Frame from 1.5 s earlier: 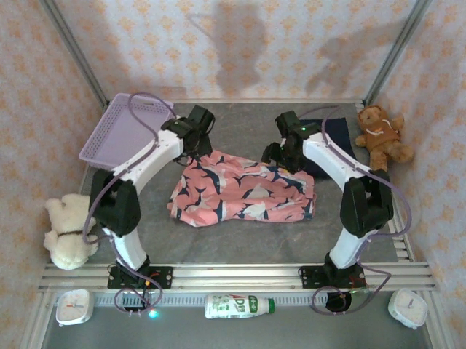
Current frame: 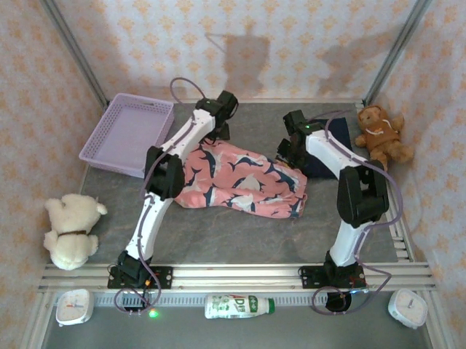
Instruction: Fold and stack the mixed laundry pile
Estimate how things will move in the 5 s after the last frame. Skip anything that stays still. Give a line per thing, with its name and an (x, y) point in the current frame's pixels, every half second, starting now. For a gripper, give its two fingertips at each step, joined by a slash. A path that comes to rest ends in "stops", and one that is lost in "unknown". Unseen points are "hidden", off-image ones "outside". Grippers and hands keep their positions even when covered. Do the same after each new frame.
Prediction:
pink shark-print garment: (236, 181) (235, 181) (234, 180) (234, 179) (235, 176) (236, 174) (236, 174) (234, 174) (232, 172) (239, 170) (244, 168)
robot's left gripper: (197, 135)/(214, 136) (178, 151)/(197, 150) (187, 175)/(203, 175) (176, 167)/(194, 168) (168, 192)/(176, 192) (156, 187)/(164, 187) (179, 157)/(189, 156) (183, 165)/(193, 164) (188, 168)/(198, 167) (231, 170)/(231, 170) (256, 171)/(257, 171)
robot's right gripper: (291, 156)/(295, 159) (274, 147)/(286, 151) (285, 166)/(291, 170) (278, 164)/(288, 168) (284, 199)/(294, 202) (290, 180)/(307, 185) (301, 179)/(325, 191) (297, 181)/(315, 197) (302, 181)/(302, 181) (308, 156)/(309, 156) (305, 146)/(306, 146)

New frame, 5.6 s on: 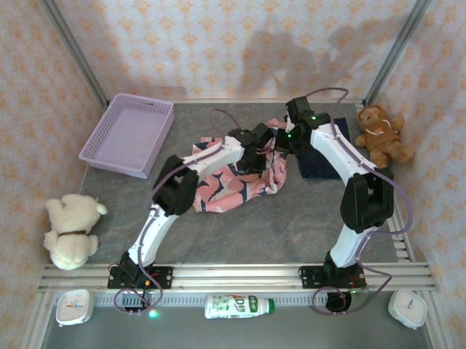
pink shark-print garment: (239, 169) (240, 168) (233, 171) (226, 174) (225, 174) (225, 174) (221, 172) (231, 163) (244, 157) stops
robot's left gripper: (249, 169)/(249, 169) (196, 178)/(197, 178) (195, 191)/(196, 191) (196, 191)/(196, 191) (181, 175)/(181, 175) (231, 156)/(231, 156) (206, 177)/(206, 177) (217, 162)/(217, 162) (226, 141)/(237, 142) (218, 181)/(227, 182) (206, 163)/(223, 163)
robot's right gripper: (290, 144)/(291, 144) (292, 140)/(293, 140) (269, 147)/(270, 147) (228, 154)/(237, 156) (241, 134)/(251, 138) (256, 146)/(259, 147) (261, 154)/(262, 155) (271, 171)/(273, 172) (271, 156)/(273, 157) (281, 161)/(283, 162) (286, 158)/(296, 164)

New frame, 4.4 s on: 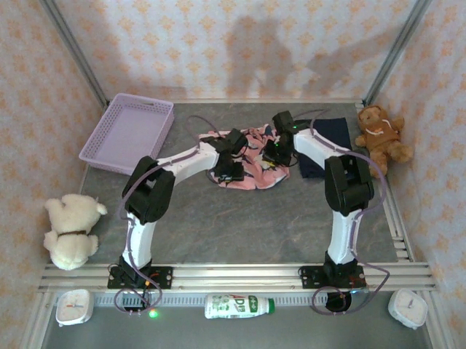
pink shark-print garment: (246, 158) (246, 158) (246, 159) (246, 159) (246, 159) (245, 159) (250, 160) (278, 150) (294, 142) (320, 140) (327, 141)
robot's left gripper: (224, 177)/(233, 178) (209, 168)/(226, 169) (198, 184)/(211, 182) (204, 184)/(204, 184) (195, 160)/(206, 158) (179, 174)/(190, 171) (177, 173)/(188, 170) (176, 173)/(187, 170) (176, 173)/(187, 171) (176, 175)/(187, 172) (166, 172)/(180, 170)
robot's right gripper: (275, 157)/(277, 158) (286, 158)/(294, 163) (282, 173)/(291, 178) (287, 175)/(292, 178) (277, 146)/(300, 153) (274, 154)/(292, 156) (284, 153)/(285, 153) (311, 129)/(311, 128) (319, 115)/(319, 115) (361, 124)/(361, 124) (356, 131)/(381, 136)

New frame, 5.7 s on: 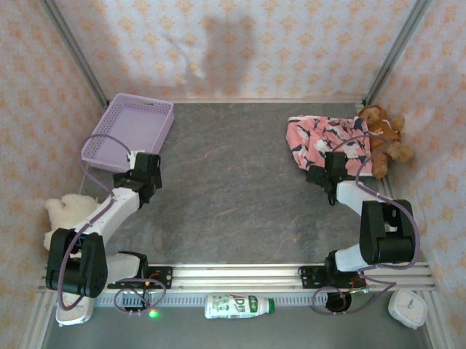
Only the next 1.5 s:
robot's left gripper: (115, 179)/(143, 177) (125, 168)/(151, 165) (128, 167)/(154, 163) (129, 167)/(155, 162)
robot's right gripper: (328, 170)/(352, 180) (332, 160)/(354, 172) stops

